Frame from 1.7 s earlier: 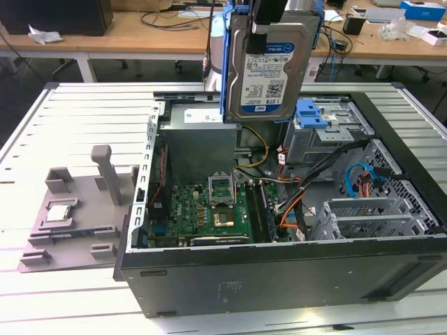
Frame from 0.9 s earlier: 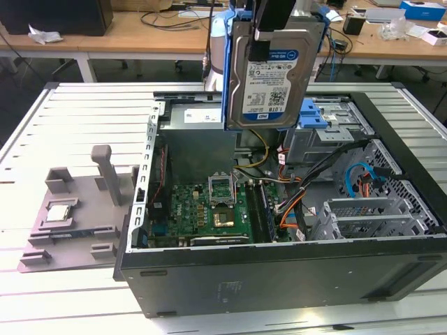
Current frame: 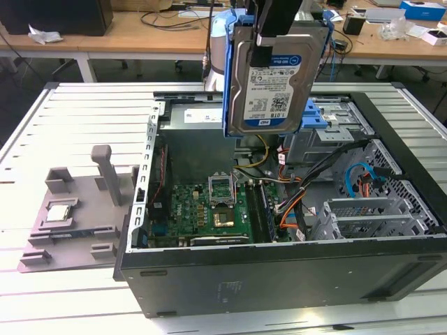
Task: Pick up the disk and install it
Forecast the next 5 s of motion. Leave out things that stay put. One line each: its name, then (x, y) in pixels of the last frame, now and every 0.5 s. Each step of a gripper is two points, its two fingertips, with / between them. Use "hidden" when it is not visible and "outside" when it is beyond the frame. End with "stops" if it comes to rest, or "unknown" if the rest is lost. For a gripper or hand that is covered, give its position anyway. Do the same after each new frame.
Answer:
hard disk in blue caddy: (275, 76) (277, 82) (279, 88) (280, 91) (282, 96) (284, 101) (286, 106) (288, 112) (290, 117) (293, 122) (296, 129)
black robot gripper: (260, 66)/(258, 55) (262, 72)/(260, 61) (264, 78)/(261, 66) (265, 82)/(262, 70) (267, 86)/(264, 74) (269, 91)/(266, 79) (271, 97)/(268, 85) (273, 103)/(269, 90) (275, 109)/(271, 95) (277, 114)/(273, 100) (279, 122)/(275, 107)

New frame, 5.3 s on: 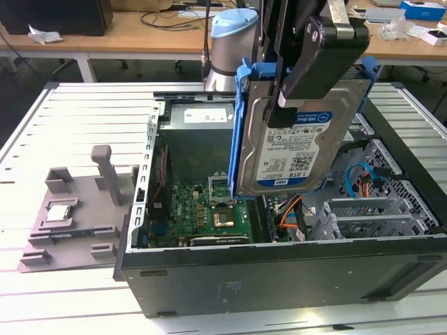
hard disk in blue caddy: (298, 133) (300, 137) (309, 140) (332, 140) (360, 140) (371, 139) (385, 139) (401, 140) (409, 140) (420, 140) (429, 140)
black robot gripper: (280, 126)/(276, 112) (281, 131)/(277, 116) (289, 134)/(285, 119) (317, 134)/(311, 118) (350, 133)/(342, 118) (362, 133)/(354, 118) (377, 133)/(368, 118) (395, 133)/(385, 118) (404, 133)/(394, 118) (417, 133)/(406, 118) (427, 134)/(415, 118)

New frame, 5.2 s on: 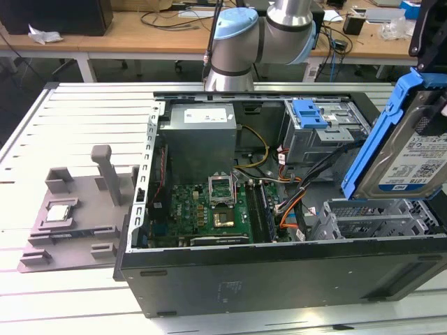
hard disk in blue caddy: (433, 140) (434, 143) (435, 146) (436, 149) (434, 154) (431, 159) (430, 161) (429, 162) (428, 163) stops
black robot gripper: (431, 134)/(419, 119) (432, 137)/(420, 122) (433, 141)/(421, 125) (434, 144)/(422, 128) (432, 149)/(420, 133) (429, 154)/(418, 139) (427, 156)/(416, 141) (426, 157)/(414, 142) (424, 158)/(413, 143) (423, 159)/(412, 144) (421, 160)/(410, 145)

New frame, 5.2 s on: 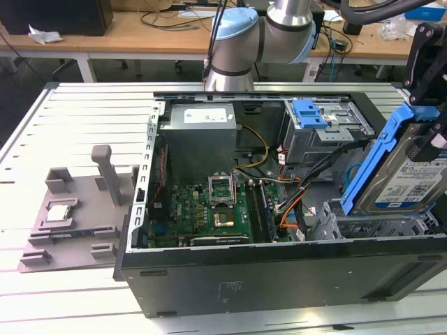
hard disk in blue caddy: (424, 165) (415, 166) (408, 165) (404, 170) (401, 174) (397, 179) (393, 184) (390, 188) (380, 197) (371, 207) (362, 217)
black robot gripper: (420, 161)/(410, 145) (410, 162)/(400, 146) (401, 161)/(392, 146) (396, 166)/(387, 152) (393, 170)/(384, 156) (388, 176)/(380, 162) (384, 181)/(376, 167) (381, 185)/(374, 172) stops

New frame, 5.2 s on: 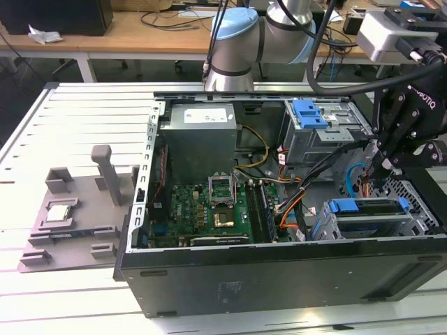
black robot gripper: (378, 185)/(371, 169) (378, 185)/(371, 169) (378, 185)/(372, 171) (379, 184)/(374, 174) (383, 181)/(379, 174) (387, 179)/(384, 174) (391, 178)/(388, 174) (395, 179)/(392, 174) stops

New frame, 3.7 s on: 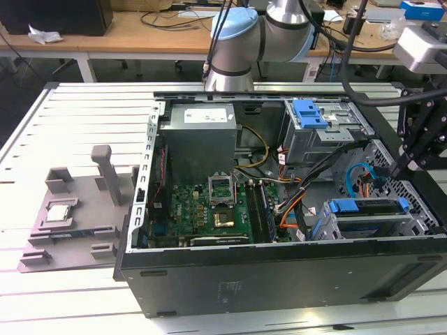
black robot gripper: (396, 179)/(393, 174) (396, 177)/(393, 173) (395, 176)/(393, 172) (395, 175)/(392, 171) (395, 174)/(392, 170) (395, 175)/(392, 171) (396, 176)/(393, 172) (397, 178)/(394, 173) (398, 179)/(394, 173) (396, 178)/(390, 167) (395, 177)/(387, 164)

